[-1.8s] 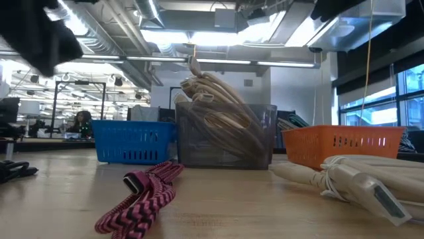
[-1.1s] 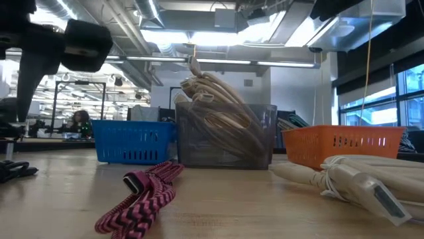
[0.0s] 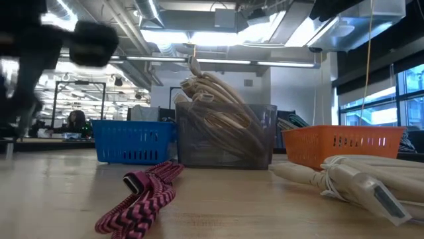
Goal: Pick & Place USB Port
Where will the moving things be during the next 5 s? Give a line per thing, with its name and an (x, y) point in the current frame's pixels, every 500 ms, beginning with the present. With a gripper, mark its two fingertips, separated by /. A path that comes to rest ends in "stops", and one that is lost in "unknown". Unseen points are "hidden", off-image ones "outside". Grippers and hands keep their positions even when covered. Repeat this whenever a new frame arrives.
black cable: (16, 112) (131, 88) (140, 129) (138, 130) (136, 133) (134, 139) stops
blue basket: (134, 141) (134, 141) (134, 141) (128, 141) (122, 141) (119, 141) stops
robot's left gripper: (22, 118)/(18, 118) (122, 77)/(121, 78) (140, 101)/(138, 101) (138, 107)/(137, 108) (133, 121)/(132, 121) (144, 123)/(136, 124) (151, 93)/(141, 97) (143, 92)/(132, 95) (144, 100)/(132, 103) (144, 117)/(132, 120) (147, 119)/(136, 122)

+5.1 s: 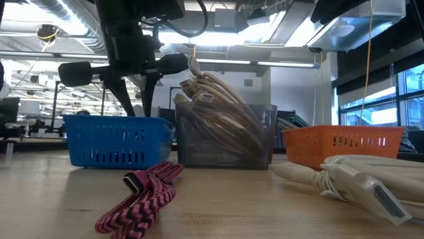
black cable: (134, 139) (134, 139) (134, 139) (136, 139) (139, 139) (143, 126) (144, 110) (141, 98) (138, 85) (139, 95) (141, 112)
robot's left gripper: (146, 120)/(135, 122) (139, 122)/(138, 122) (148, 120)/(139, 121) (148, 130)/(135, 133) (146, 130)/(146, 130) (147, 117)/(146, 117) (163, 47)/(163, 47) (148, 11)/(148, 11) (145, 51)/(145, 51) (143, 90)/(143, 90) (143, 99)/(139, 95)

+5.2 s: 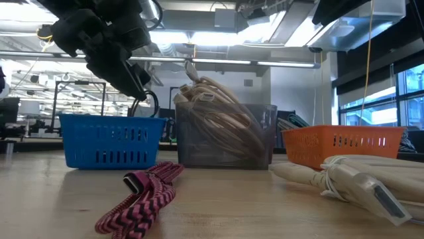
black cable: (141, 118) (131, 126) (99, 127) (100, 126) (114, 126) (131, 126) (138, 126) stops
blue basket: (113, 141) (110, 141) (98, 141) (98, 141) (105, 141) (114, 142) (118, 142) stops
coiled white cable: (356, 185) (356, 185) (356, 185) (356, 185) (356, 185) (356, 185) (356, 185) (357, 185) (357, 185) (357, 185) (336, 141)
robot's left gripper: (144, 99)/(138, 95) (121, 118)/(114, 115) (81, 118)/(74, 114) (55, 91)/(50, 82) (56, 149)/(48, 145) (102, 144)/(98, 142) (78, 116)/(78, 113) (95, 65)/(93, 56) (107, 21)/(103, 10) (111, 12)/(108, 2) (112, 10)/outside
robot's right gripper: (314, 24)/(322, 25) (314, 24)/(322, 25) (316, 26)/(324, 26) (318, 28)/(326, 29) (314, 26)/(322, 26) (315, 26)/(323, 27) (343, 45)/(350, 46) (393, 29)/(395, 51) outside/(420, 100) outside outside

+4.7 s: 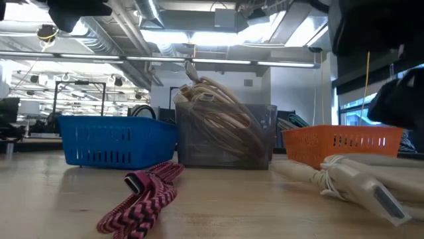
black cable: (138, 126) (138, 126) (138, 126) (138, 126) (138, 126) (138, 126) (138, 126) (129, 126) (121, 125) stops
blue basket: (118, 142) (118, 142) (118, 142) (118, 142) (118, 142) (118, 142) (118, 142) (110, 141) (102, 141) stops
coiled white cable: (357, 185) (321, 113) (286, 41) (264, 13) (251, 16) (242, 35) (229, 73) (220, 96) (220, 98) (223, 85) (222, 82)
translucent gray bin: (225, 136) (225, 136) (225, 136) (225, 136) (225, 136) (225, 136) (225, 136) (217, 136) (208, 135) stops
robot's left gripper: (112, 11)/(108, 0) (112, 10)/outside (112, 10)/outside (111, 9)/outside (109, 8)/outside (110, 6)/outside (111, 6)/outside (111, 6)/outside (111, 5)/outside (109, 4)/outside (110, 2)/outside
robot's right gripper: outside outside outside (219, 41)/(220, 42) outside (233, 18)/(233, 20) (216, 50)/(216, 51) (207, 87)/(207, 89) (206, 80)/(208, 94) (218, 33)/(217, 51) (218, 46)/(220, 61)

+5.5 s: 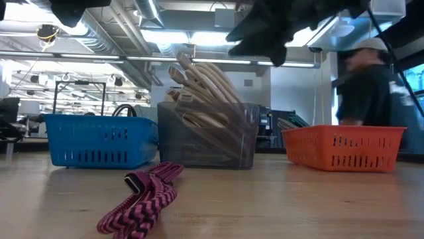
pink braided cable: (140, 200) (140, 200) (140, 200) (140, 200) (140, 200) (140, 200) (147, 201) (159, 203) (197, 170) (213, 87) (229, 3)
robot's left gripper: (110, 1)/outside (111, 1)/outside outside (85, 19)/(62, 4) (124, 67)/(87, 70) (156, 139)/(122, 151) (174, 150)/(138, 165) (176, 186)/(139, 202) (174, 171)/(173, 172) outside outside
robot's right gripper: (226, 43)/(230, 54) outside outside (297, 62)/(295, 72) (306, 66)/(307, 72) (317, 32)/(319, 39) (315, 27)/(317, 34) (315, 27)/(317, 34) (314, 26)/(317, 33) (318, 26)/(320, 33) outside

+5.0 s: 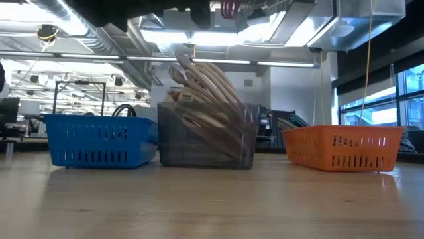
pink braided cable: (229, 3) (231, 2) (231, 2) (281, 15) (324, 49) (339, 99) (336, 124) (343, 142) (344, 146) stops
robot's left gripper: outside outside outside outside (243, 9)/outside (243, 9)/outside (243, 9)/outside (243, 6)/outside (243, 11)/outside (242, 16)/(239, 5) (241, 17)/(239, 5)
robot's right gripper: outside outside outside outside (326, 41)/(326, 41) (325, 92)/(326, 92) (333, 130)/(333, 130) (316, 113)/(325, 117) (412, 64)/(422, 82) outside outside

